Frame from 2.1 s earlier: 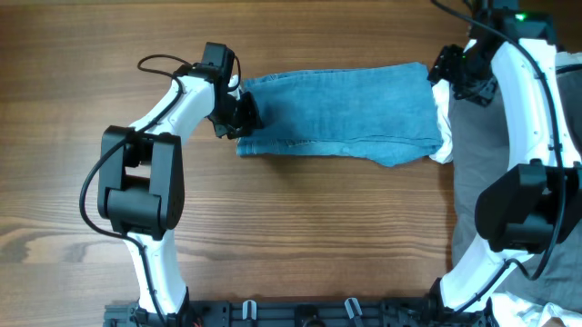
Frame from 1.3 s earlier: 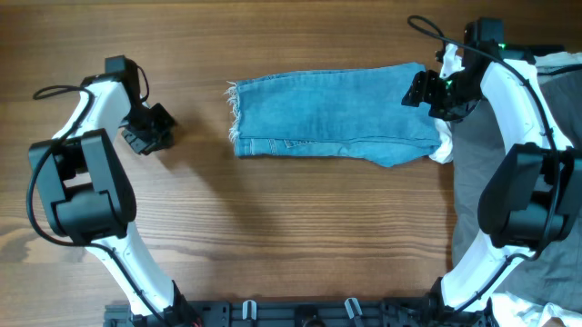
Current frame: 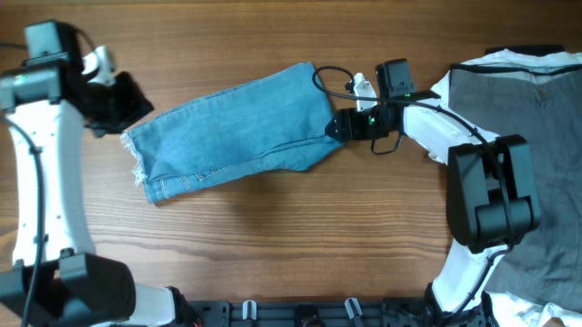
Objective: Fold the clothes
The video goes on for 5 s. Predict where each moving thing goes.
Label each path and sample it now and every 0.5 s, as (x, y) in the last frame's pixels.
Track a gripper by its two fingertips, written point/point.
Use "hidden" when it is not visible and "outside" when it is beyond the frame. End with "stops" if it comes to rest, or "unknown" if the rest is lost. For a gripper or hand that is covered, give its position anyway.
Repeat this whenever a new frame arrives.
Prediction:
blue denim shorts: (242, 131) (242, 131) (242, 131) (242, 131) (242, 131) (242, 131) (242, 133) (251, 130) (265, 123) (276, 117) (275, 116)
robot's left gripper: (142, 115)/(152, 108) (255, 154)/(256, 154) (232, 137)/(244, 133) (226, 146)/(237, 142) (226, 146)/(241, 141) (226, 146)/(243, 141) (207, 133)/(245, 122) (186, 128)/(233, 115) (184, 129)/(232, 116) (212, 144)/(212, 144) (227, 148)/(227, 148)
robot's right gripper: (327, 131)/(347, 130) (330, 166)/(348, 175) (301, 163)/(302, 164) (335, 154)/(338, 155) (301, 156)/(309, 162) (322, 146)/(336, 155) (328, 111)/(350, 110) (342, 118)/(343, 118) (303, 89)/(303, 89) (302, 91)/(303, 91) (261, 117)/(261, 117)

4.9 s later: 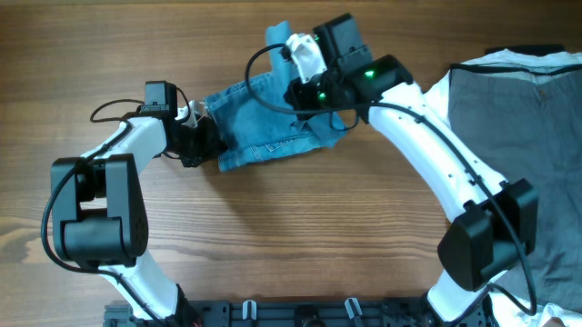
blue denim shorts: (277, 114) (269, 121) (268, 120) (270, 129) (269, 131) (268, 129) (266, 127) (263, 130) (276, 134) (145, 128) (143, 72)
robot's left gripper: (227, 148)/(227, 148) (228, 148)/(228, 148) (228, 148)/(228, 148) (228, 148)/(229, 148) (225, 98)/(228, 97) (202, 112)/(210, 105) (223, 158)/(225, 157) (193, 146)/(221, 128) (233, 136)/(234, 136) (110, 161)/(110, 159) (134, 114)/(127, 85)
robot's right gripper: (284, 99)/(284, 99) (246, 138)/(248, 136) (291, 115)/(292, 115) (247, 149)/(247, 149) (295, 134)/(297, 135) (284, 128)/(292, 129) (305, 103)/(315, 103) (298, 133)/(311, 134) (294, 135)/(305, 136) (306, 127)/(318, 129) (308, 127)/(320, 130)

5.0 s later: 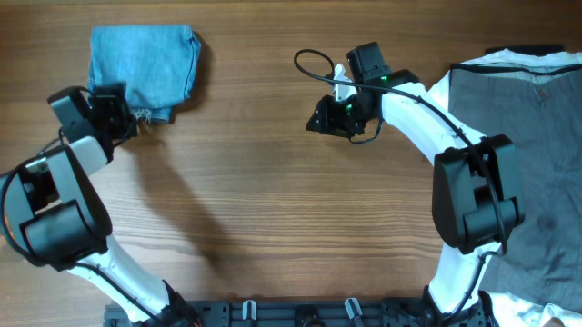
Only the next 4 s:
robot's left gripper: (134, 114)/(127, 85) (133, 139)/(175, 128) (104, 161)/(166, 162) (104, 161)/(166, 162) (103, 161)/(166, 162) (103, 161)/(166, 162) (140, 156)/(196, 165) (160, 171)/(207, 177) (160, 171)/(207, 177)
robot's right gripper: (308, 127)/(320, 130) (328, 89)/(349, 88) (386, 122)/(440, 108) (390, 165)/(441, 149) (391, 177)/(437, 167) stops

